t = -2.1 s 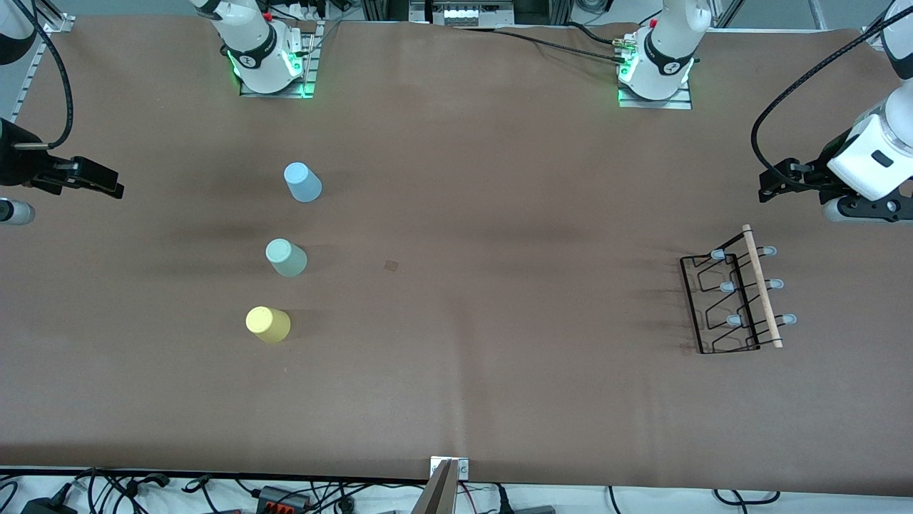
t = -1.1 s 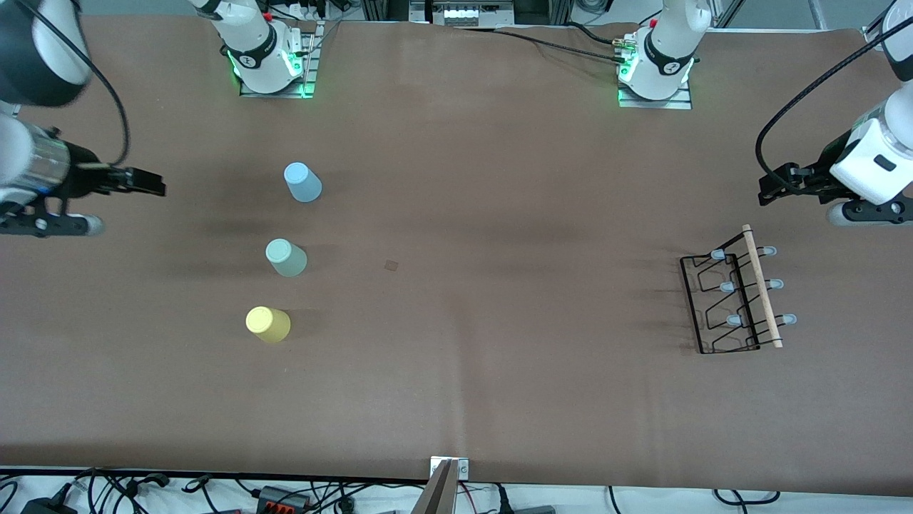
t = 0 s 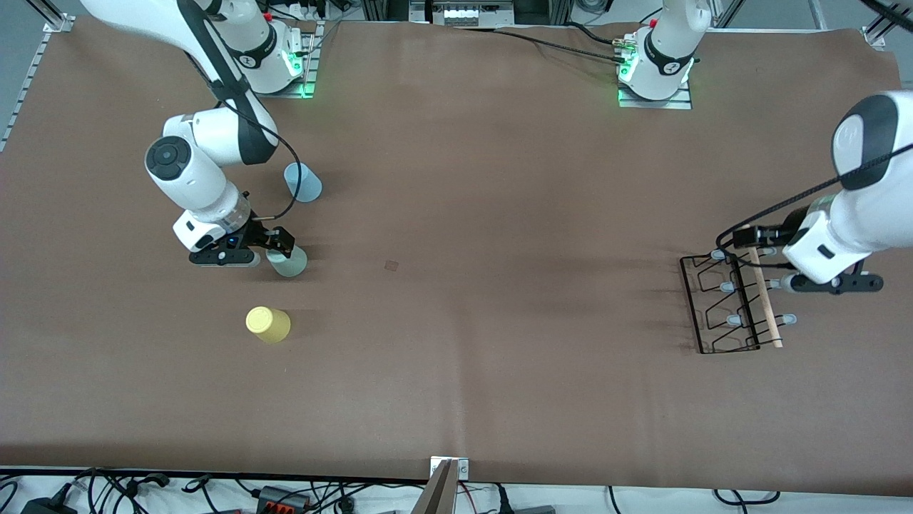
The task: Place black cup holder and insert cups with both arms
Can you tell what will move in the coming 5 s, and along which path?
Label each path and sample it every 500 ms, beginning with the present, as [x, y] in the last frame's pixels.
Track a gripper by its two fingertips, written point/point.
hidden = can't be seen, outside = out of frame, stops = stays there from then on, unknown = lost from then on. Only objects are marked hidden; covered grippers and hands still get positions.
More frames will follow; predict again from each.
black wire cup holder with wooden handle: [735, 294] [735, 294] [735, 294] [732, 295] [723, 297] [616, 260] [534, 235] [484, 225] [466, 223] stops
pale green cup: [287, 257] [287, 257] [288, 258] [280, 251] [254, 229] [238, 206] [230, 193] [230, 193] [230, 193] [255, 193] [348, 180]
robot's left gripper: [737, 242]/[787, 242] [741, 277]/[781, 280] [740, 279]/[769, 280] [746, 279]/[755, 280] [750, 282]/[758, 283] [656, 243]/[664, 245] [508, 199]/[516, 200] [462, 195]/[469, 195] [458, 202]/[475, 202] [469, 211]/[515, 215] [575, 237]/[625, 248]
robot's right gripper: [248, 256]/[286, 255] [257, 255]/[293, 255] [273, 254]/[299, 254] [261, 245]/[289, 245] [231, 222]/[262, 220] [204, 185]/[236, 183] [206, 185]/[238, 183] [206, 185]/[238, 183] [206, 185]/[238, 183] [236, 182]/[266, 183] [335, 166]/[365, 175]

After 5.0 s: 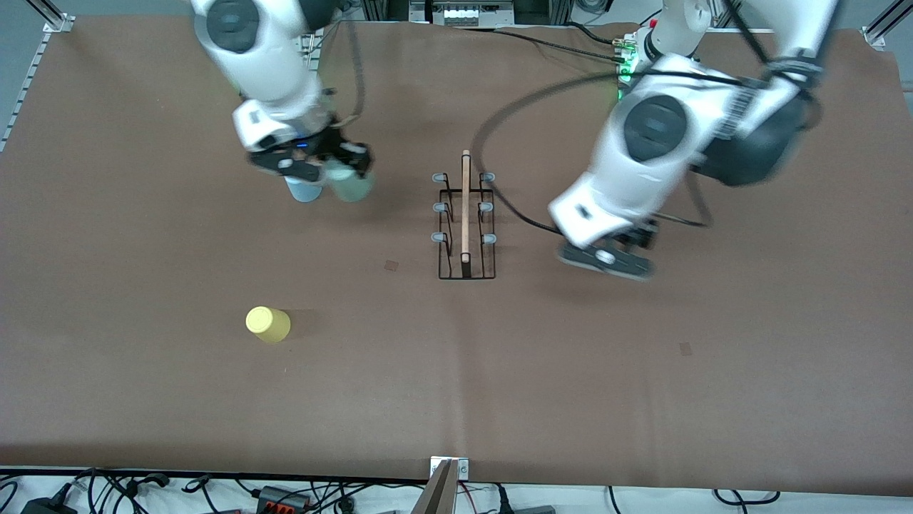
pale green cup: [348, 180] [424, 181] [433, 184] [438, 182] stops
yellow cup: [268, 324] [268, 324] [268, 324] [268, 324] [268, 324] [268, 324] [268, 324] [268, 324] [272, 314] [280, 294] [337, 261]
robot's left gripper: [575, 237]/[625, 248] [655, 242]/[704, 261] [748, 225]/[801, 234] [759, 202]/[813, 210] [760, 196]/[815, 202] [764, 205]/[821, 210] stops
robot's right gripper: [335, 166]/[365, 175] [414, 165]/[441, 175] [419, 170]/[445, 180] [422, 168]/[449, 178] [377, 187]/[417, 197] [240, 258]/[284, 259] [222, 310]/[264, 308] [233, 325]/[273, 323] [243, 323]/[281, 320] [250, 315]/[278, 312] [325, 247]/[356, 249]

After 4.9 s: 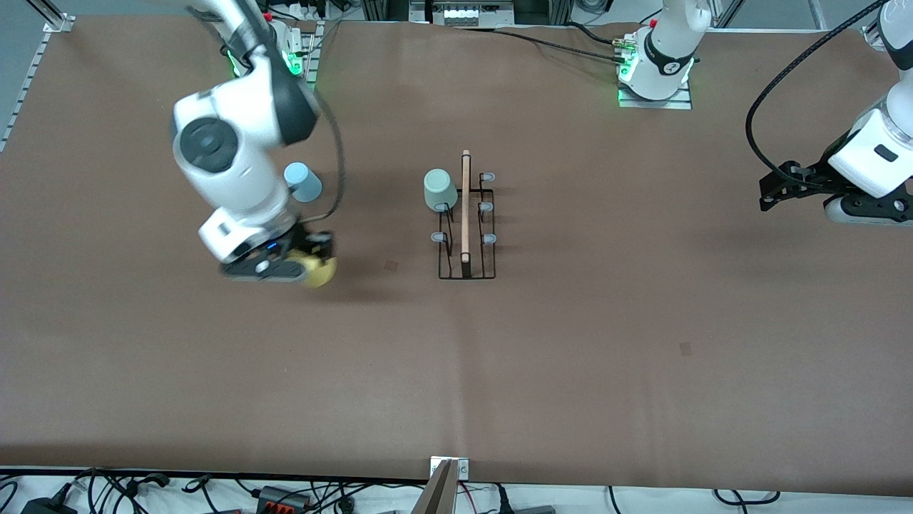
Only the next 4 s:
yellow cup: [314, 267] [397, 246] [438, 238] stops
robot's right gripper: [287, 263]/[319, 264] [398, 231]/[428, 234] [422, 233]/[450, 235] [385, 246]/[428, 251] [192, 211]/[243, 222] [26, 172]/[82, 183] [40, 181]/[97, 186] [47, 180]/[104, 184] [48, 180]/[105, 184]

